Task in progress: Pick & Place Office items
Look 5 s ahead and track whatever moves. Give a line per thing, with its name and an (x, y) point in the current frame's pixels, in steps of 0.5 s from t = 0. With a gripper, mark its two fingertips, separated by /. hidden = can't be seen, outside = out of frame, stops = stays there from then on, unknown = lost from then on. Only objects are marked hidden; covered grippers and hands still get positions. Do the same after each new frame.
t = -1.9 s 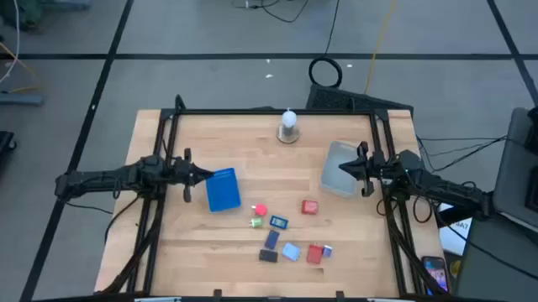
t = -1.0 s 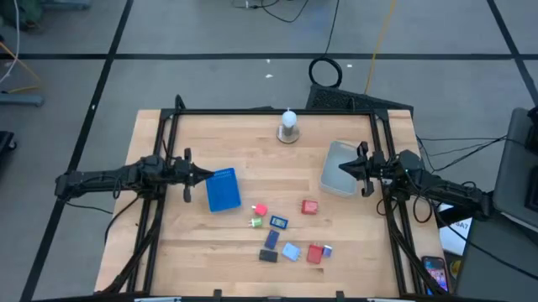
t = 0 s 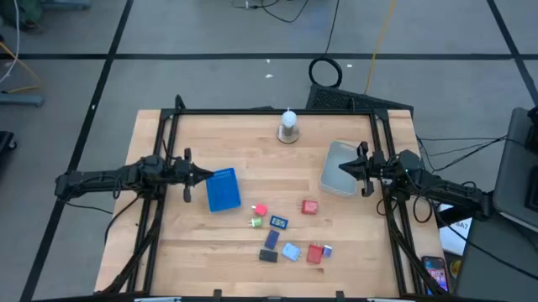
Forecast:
robot's left gripper: (214, 174)/(214, 175) (214, 174)/(214, 175) (213, 171)/(213, 172) (212, 163)/(212, 164) (213, 170)/(213, 170) (213, 169)/(213, 170) (213, 170)/(213, 170) (214, 174)/(214, 174) (214, 171)/(214, 171) stops
robot's right gripper: (338, 167)/(338, 167) (338, 167)/(338, 167) (338, 167)/(338, 167) (339, 167)/(339, 167) (339, 166)/(339, 166) (339, 166)/(339, 166) (341, 160)/(341, 160) (338, 163)/(338, 163) (334, 165)/(334, 163) (321, 169)/(323, 159) (312, 185)/(314, 173)

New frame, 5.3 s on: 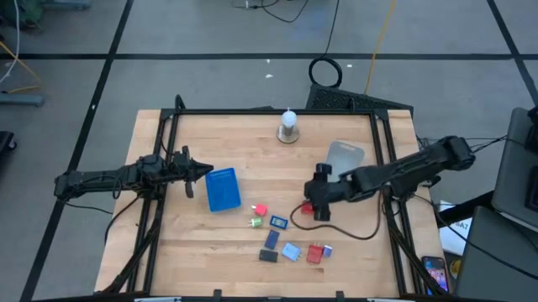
red charger block: (309, 207) (309, 207) hidden hidden (303, 196) (315, 186) (328, 178) (332, 174) (336, 168) (338, 164) hidden
robot's right gripper: (305, 201)/(306, 185) (305, 212)/(306, 194) (303, 214)/(305, 197) (303, 211)/(304, 199) (300, 207)/(300, 196) (315, 190)/(314, 178) (330, 181)/(330, 169) (333, 175)/(335, 164) (337, 164)/(342, 156) (333, 168)/(337, 159) (334, 171)/(337, 162)

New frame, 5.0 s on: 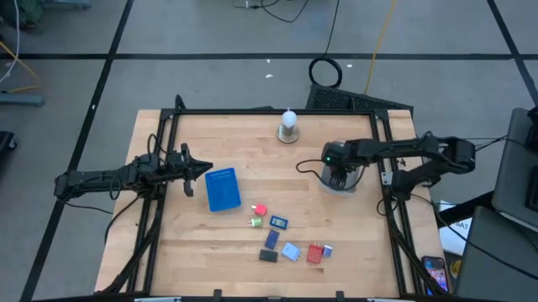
robot's right gripper: (334, 171)/(337, 162) (332, 172)/(336, 163) (329, 170)/(336, 155) (324, 161)/(327, 152) (326, 165)/(326, 164) (328, 169)/(328, 168) (328, 170)/(328, 170) (328, 176)/(328, 176) (331, 178)/(331, 178) (330, 182)/(330, 182) (330, 187)/(330, 187)

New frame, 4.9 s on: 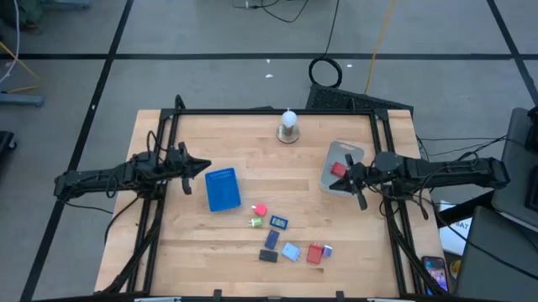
small purple and white charger: (327, 251) (327, 251) (327, 251) (327, 251) (327, 251) (327, 251) (327, 251) (327, 251) (327, 251) (328, 245) (330, 230)
robot's left gripper: (211, 162)/(211, 164) (212, 168)/(212, 169) (211, 164)/(212, 165) (212, 165)/(212, 166) (212, 172)/(212, 173) stops
robot's right gripper: (330, 186)/(330, 186) (331, 191)/(331, 191) (331, 199)/(331, 199) (325, 219)/(323, 215) (329, 254)/(323, 242) (326, 257)/(321, 245) (327, 260)/(324, 246) (327, 261)/(326, 247) (327, 254)/(328, 241) (326, 250)/(327, 241) (328, 243)/(328, 234)

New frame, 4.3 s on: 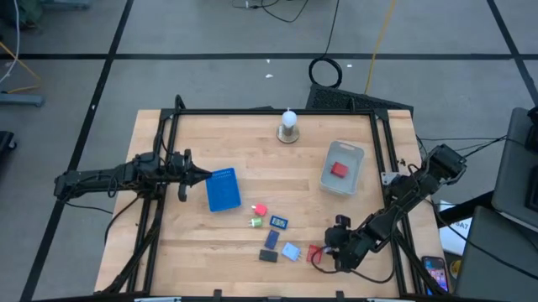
small purple and white charger: (327, 251) (329, 236) (331, 221) (334, 204) (338, 183) (337, 180) (339, 166) (334, 161) hidden hidden hidden
robot's right gripper: (326, 251)/(327, 240) (327, 249)/(327, 241) (328, 236)/(328, 227) (337, 204)/(337, 194) (338, 185)/(339, 176) (338, 183)/(339, 175) (340, 171)/(341, 162) (330, 161)/(334, 154) (333, 160)/(338, 153) (329, 162)/(333, 156) (330, 163)/(334, 156)

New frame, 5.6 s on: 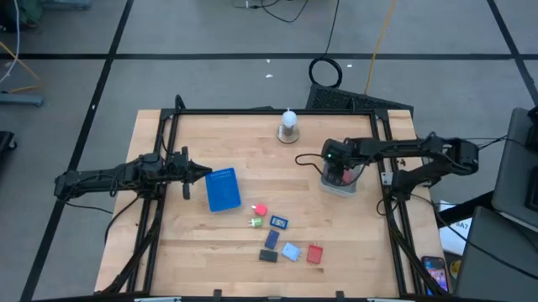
small blue labelled box: (278, 222) (278, 222) (278, 222) (278, 222) (278, 222) (278, 222) (278, 222) (278, 221) (278, 217) (279, 211) (279, 207)
robot's left gripper: (212, 170)/(212, 171) (212, 171)/(212, 172) (212, 170)/(212, 172) (212, 171)/(212, 172) (212, 168)/(212, 169) (238, 176)/(238, 176) (280, 203)/(279, 213) (285, 214)/(282, 230) (279, 209)/(278, 224) (279, 198)/(278, 212) (278, 202)/(278, 209)
robot's right gripper: (329, 168)/(334, 159) (330, 156)/(333, 147) (339, 160)/(339, 158) (337, 163)/(337, 163) stops

